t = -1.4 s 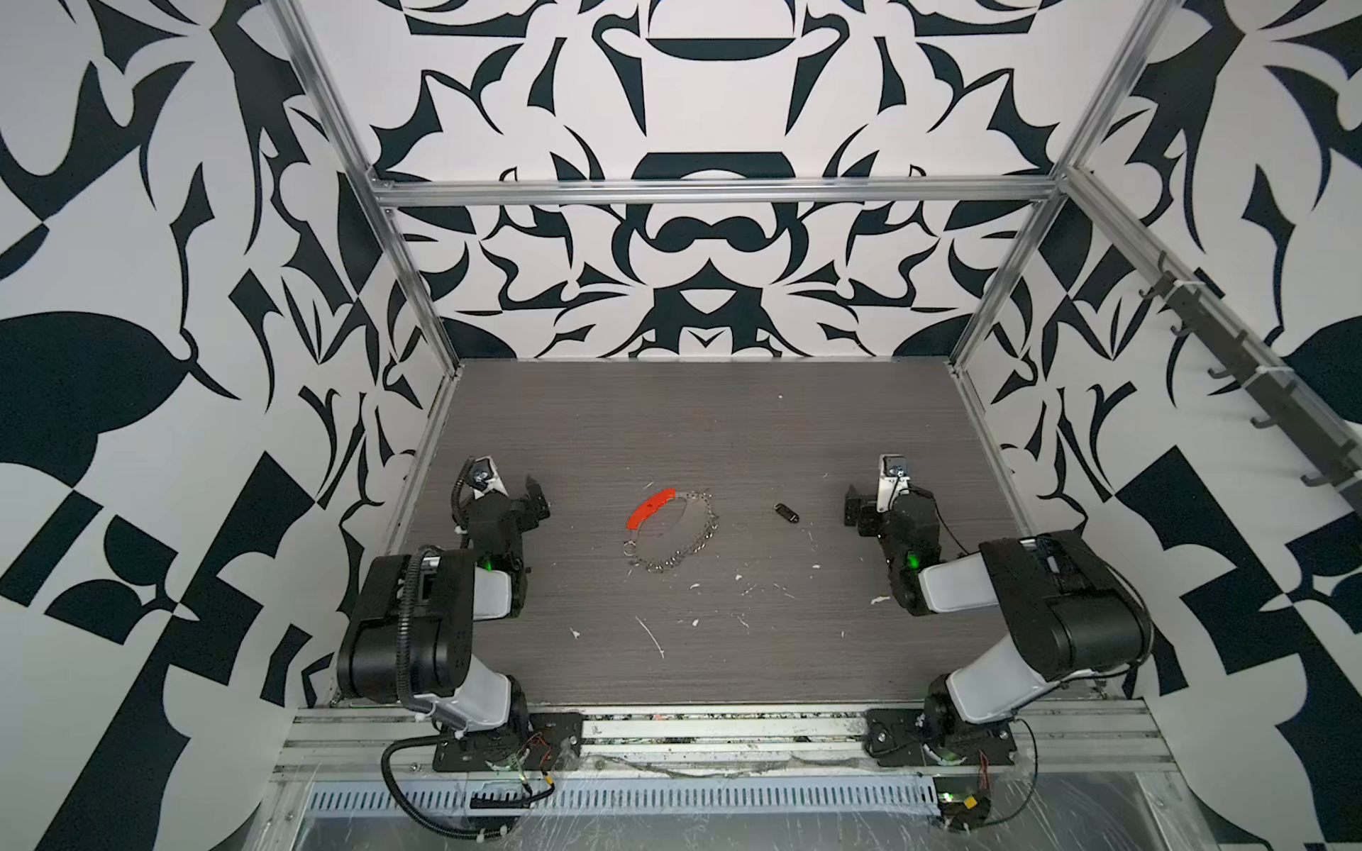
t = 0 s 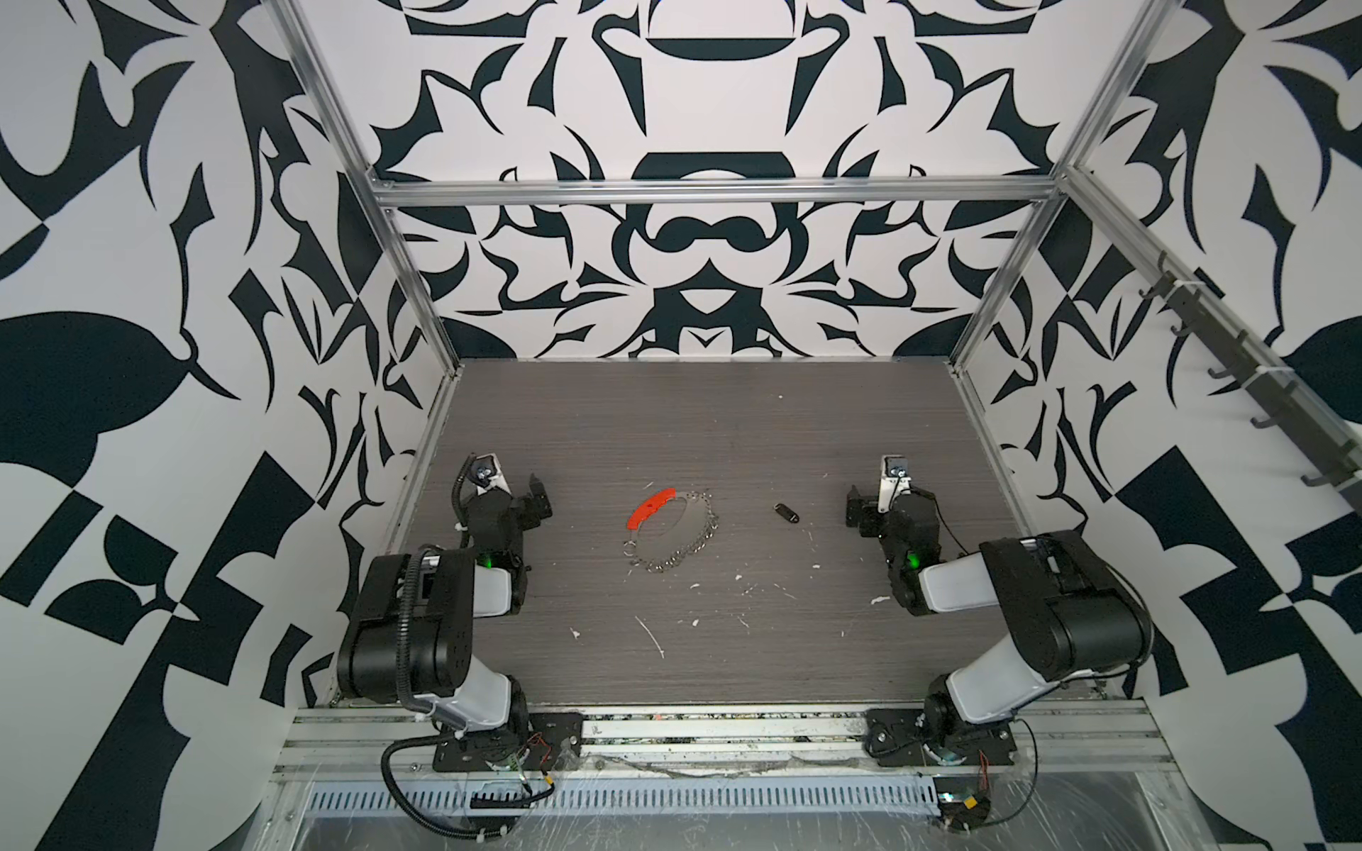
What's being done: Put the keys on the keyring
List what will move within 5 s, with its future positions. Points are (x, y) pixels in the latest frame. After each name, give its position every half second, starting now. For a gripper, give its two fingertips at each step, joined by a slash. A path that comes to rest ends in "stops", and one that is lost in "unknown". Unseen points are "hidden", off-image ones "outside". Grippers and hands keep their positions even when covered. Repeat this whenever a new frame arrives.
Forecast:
large metal keyring with red handle: (670, 528) (670, 528) (670, 528) (670, 528) (670, 528) (670, 528) (670, 528) (670, 528) (670, 528) (670, 526) (710, 470)
robot's left gripper: (480, 491)/(531, 477) (500, 473)/(554, 466) (484, 451)/(543, 433) (623, 484)/(664, 482) (703, 480)/(723, 483) (707, 489)/(723, 493) (709, 490)/(724, 494) (706, 498)/(719, 502) (708, 498)/(708, 498) (707, 492)/(707, 492) (711, 444)/(711, 444)
robot's right gripper: (855, 489)/(907, 488) (856, 493)/(910, 493) (894, 416)/(957, 435) (869, 507)/(913, 522) (857, 527)/(894, 537) (851, 528)/(887, 538) (850, 528)/(886, 537) (850, 528)/(886, 538) (851, 524)/(887, 534) (855, 520)/(888, 529) (801, 459)/(825, 463)

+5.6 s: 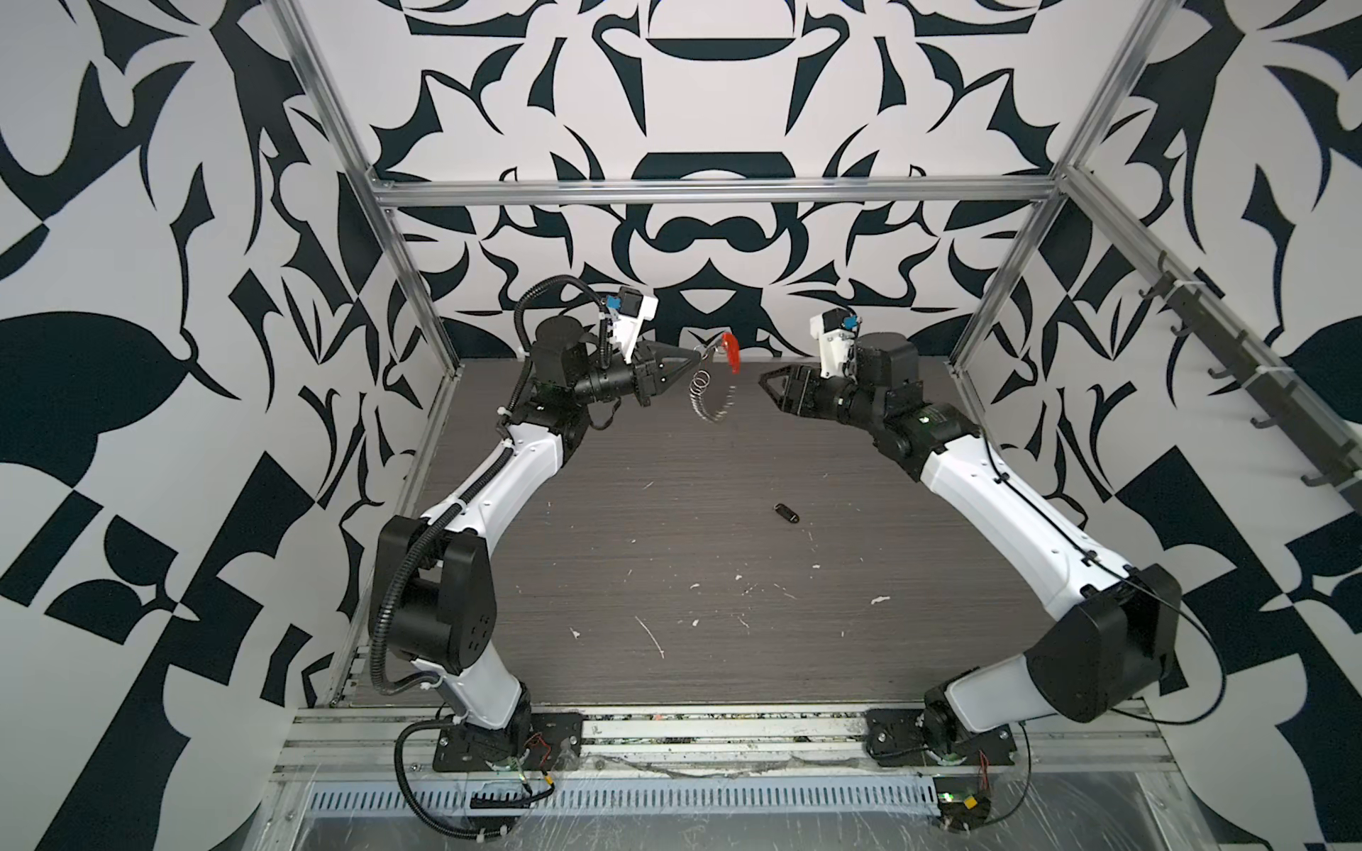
large metal keyring with red handle: (715, 374) (722, 410) (727, 436) (726, 436) (686, 458) (681, 471) (690, 458) (694, 459) (690, 469) stops
key with black tag: (787, 513) (787, 513) (787, 513) (787, 513) (787, 513) (787, 513) (781, 513) (773, 513) (755, 519) (765, 511) (764, 512)
robot's left gripper: (700, 357)/(700, 357) (700, 388)/(700, 388) (710, 418)/(710, 418) (711, 416)/(711, 416) (692, 436)/(692, 436) stops
robot's right gripper: (760, 379)/(782, 383) (755, 386)/(771, 386) (729, 405)/(741, 403) (754, 413)/(771, 412) (790, 509)/(810, 511) (782, 497)/(809, 500) (770, 509)/(797, 514) (763, 511)/(789, 516) (743, 520)/(768, 524) (771, 498)/(786, 493) (768, 508)/(783, 498)

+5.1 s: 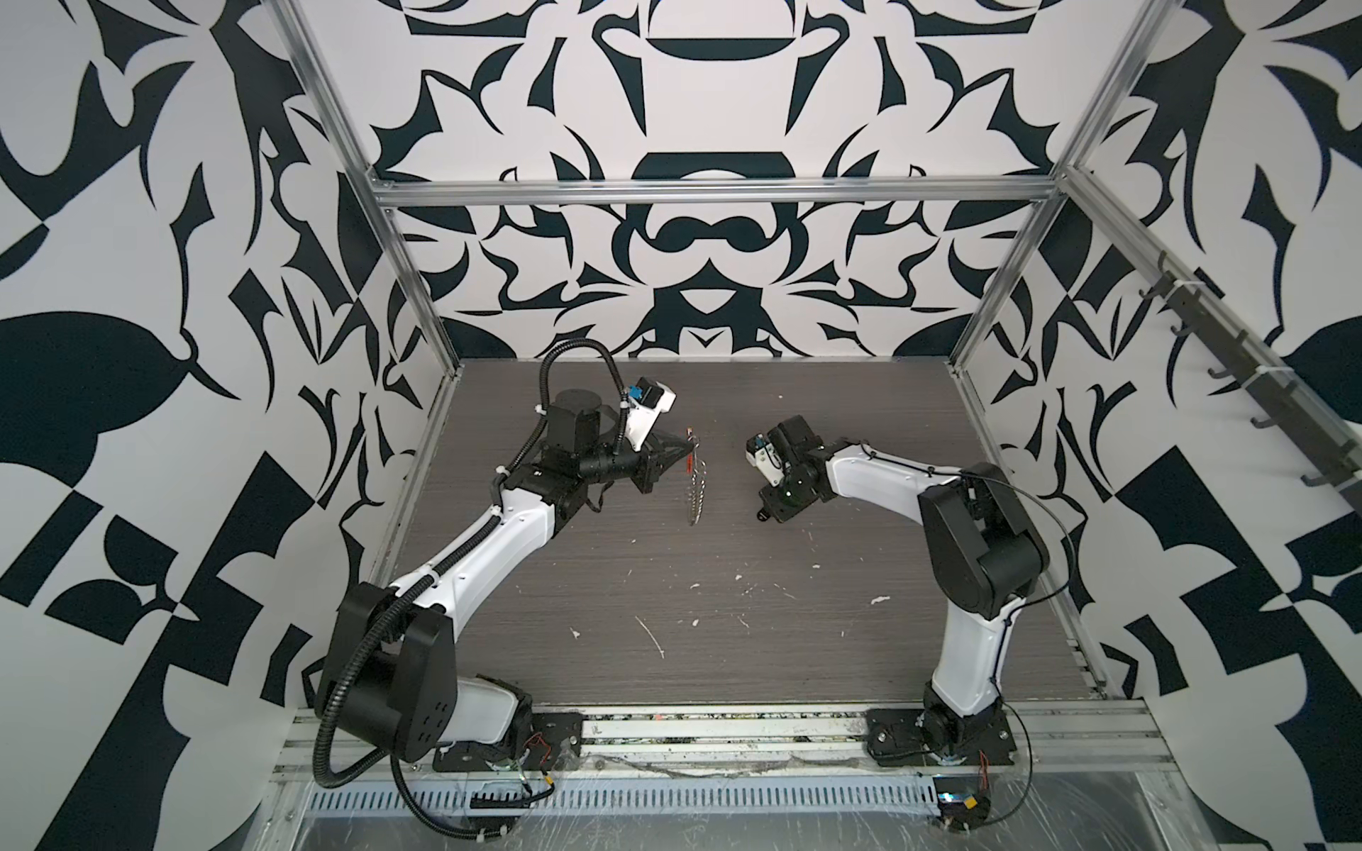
large metal keyring with red handle: (694, 477) (694, 482) (693, 477) (692, 465) (696, 467) (708, 484) (717, 477) (728, 466) stops
key with black tag: (764, 513) (762, 511) (760, 509) (764, 494) (763, 467) (750, 461) (743, 451) (742, 454) (736, 454) (735, 447) (742, 438)
robot's left gripper: (692, 446)/(692, 446) (692, 448)/(692, 448) (693, 445)/(693, 445) (688, 445)/(688, 445) (698, 439)/(698, 439) (709, 448)/(709, 448) (725, 448)/(725, 448) (727, 437)/(727, 437) stops
robot's right gripper: (768, 511)/(783, 501) (771, 502)/(773, 501) (771, 502)/(771, 501) (776, 481)/(776, 481) (766, 460)/(766, 460) (754, 450)/(754, 449) (747, 442)/(747, 442) (744, 447)/(744, 447) (732, 444)/(732, 444) (734, 441)/(735, 441) (752, 425)/(753, 425)

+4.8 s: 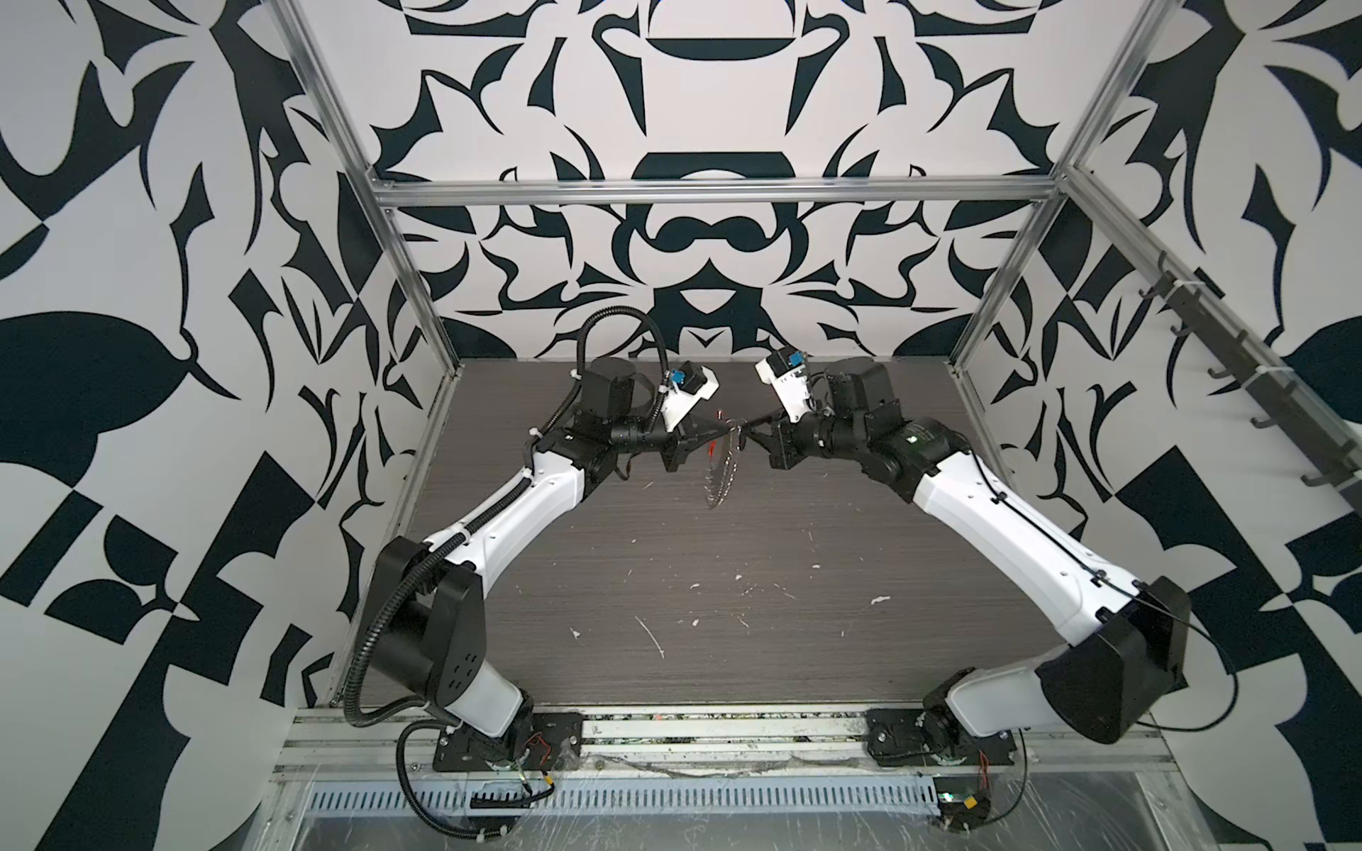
large metal keyring with red handle: (721, 462) (725, 462) (724, 458) (725, 459) (726, 470) (738, 464) (742, 452) (737, 428) (726, 414) (720, 408) (715, 410)
key with black tag: (741, 438) (744, 436) (743, 436) (745, 438) (743, 445) (750, 443) (751, 431) (744, 405) (732, 394) stops
robot's left gripper: (728, 428)/(728, 428) (732, 427)/(732, 427) (732, 429)/(732, 429) (733, 431)/(733, 431) (731, 441)/(731, 441) (739, 438)/(739, 438) (743, 423)/(743, 423) (739, 389)/(739, 389) (710, 374)/(710, 374) (710, 388)/(710, 388) (713, 385)/(713, 385)
robot's right gripper: (746, 429)/(747, 429) (744, 428)/(745, 428) (738, 430)/(739, 430) (739, 431)/(739, 431) (743, 432)/(743, 431) (763, 437)/(763, 437) (767, 428)/(768, 428) (756, 379)/(767, 379) (744, 354)/(755, 356) (735, 383)/(751, 384) (724, 388)/(739, 385)

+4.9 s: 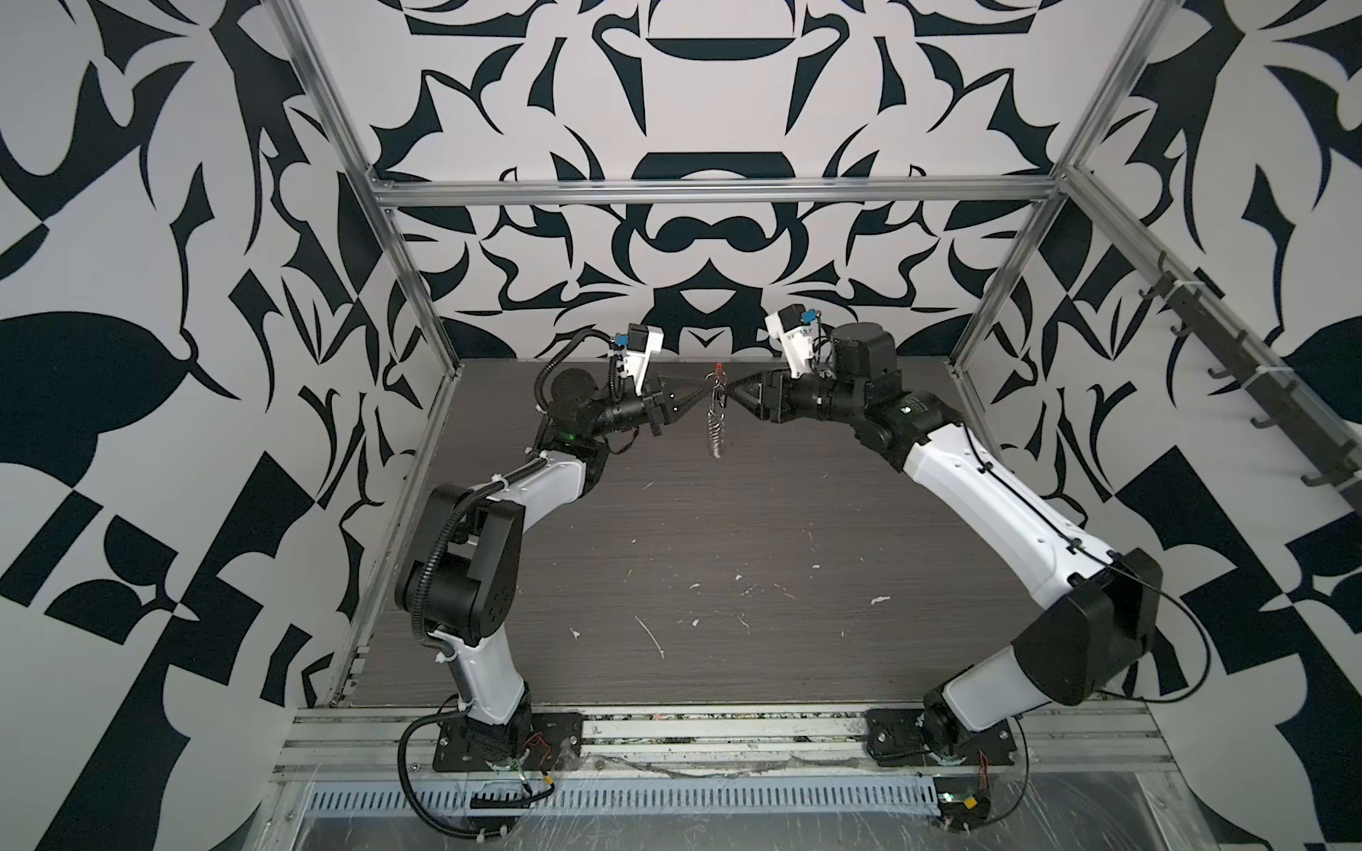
large metal keyring with red handle: (717, 408) (709, 418) (711, 436) (713, 431) (718, 409) (718, 421) (717, 432) (717, 441) stops
key with black tag: (721, 396) (726, 400) (723, 400) (723, 400) (723, 398) (722, 400) (724, 408) (727, 419) stops
robot's left gripper: (712, 385)/(712, 385) (714, 387)/(714, 387) (714, 386)/(714, 386) (713, 382)/(713, 382) (713, 381)/(713, 381) (713, 382)/(713, 382) (699, 396)/(703, 404) stops
robot's right gripper: (728, 387)/(743, 385) (724, 381)/(737, 377) (718, 378)/(726, 376) (717, 383)/(722, 382) (715, 378)/(718, 377) (717, 379)/(717, 379) (720, 390)/(721, 390) (721, 408)/(721, 408) stops

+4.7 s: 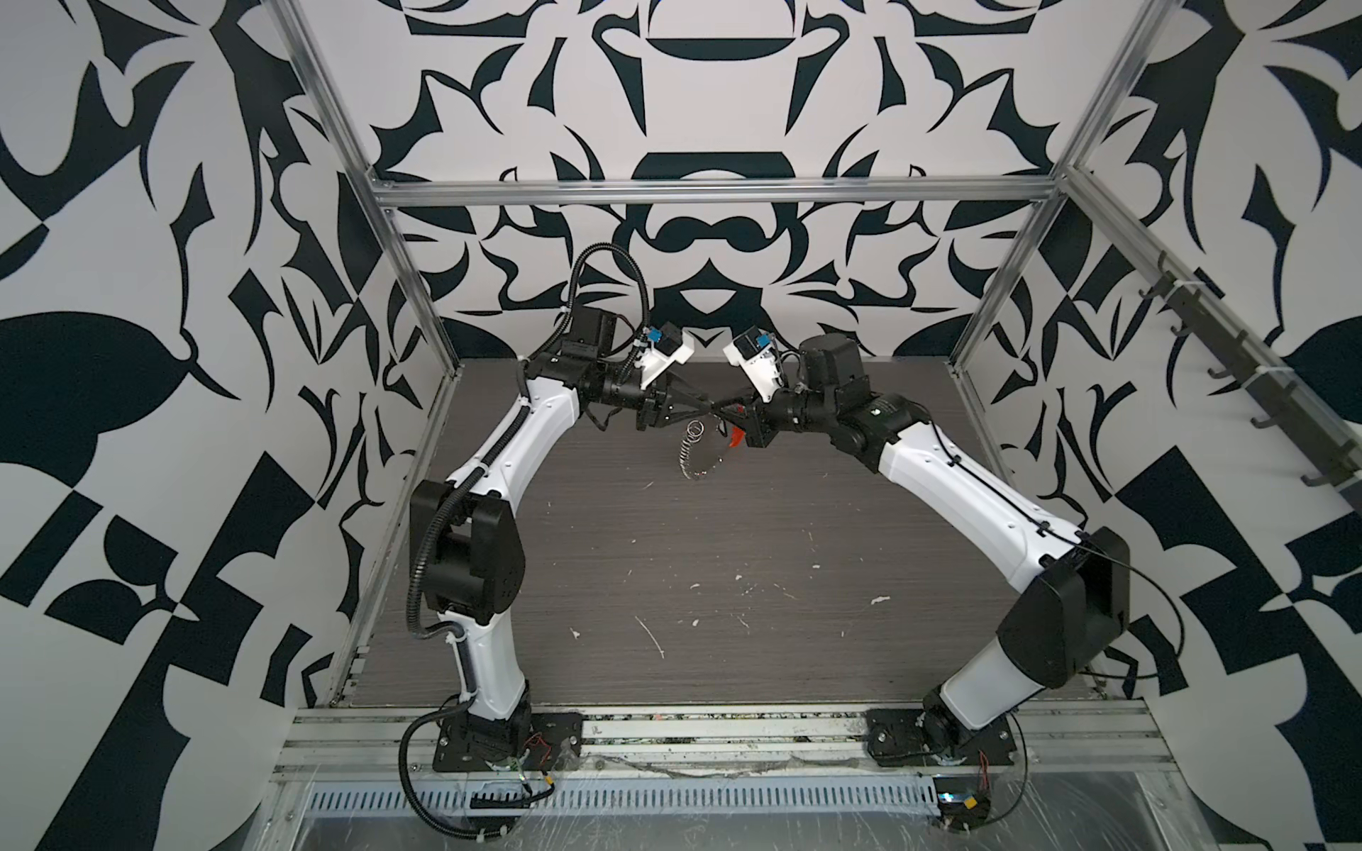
robot's right gripper: (713, 409)/(713, 409) (710, 409)/(710, 408) (710, 407)/(710, 407) (717, 408)/(733, 399) (732, 392)/(741, 390) (723, 393)/(728, 392) (724, 391)/(724, 391) (726, 396)/(726, 396) (726, 400)/(726, 400) (730, 404)/(736, 404) (739, 369)/(746, 370)

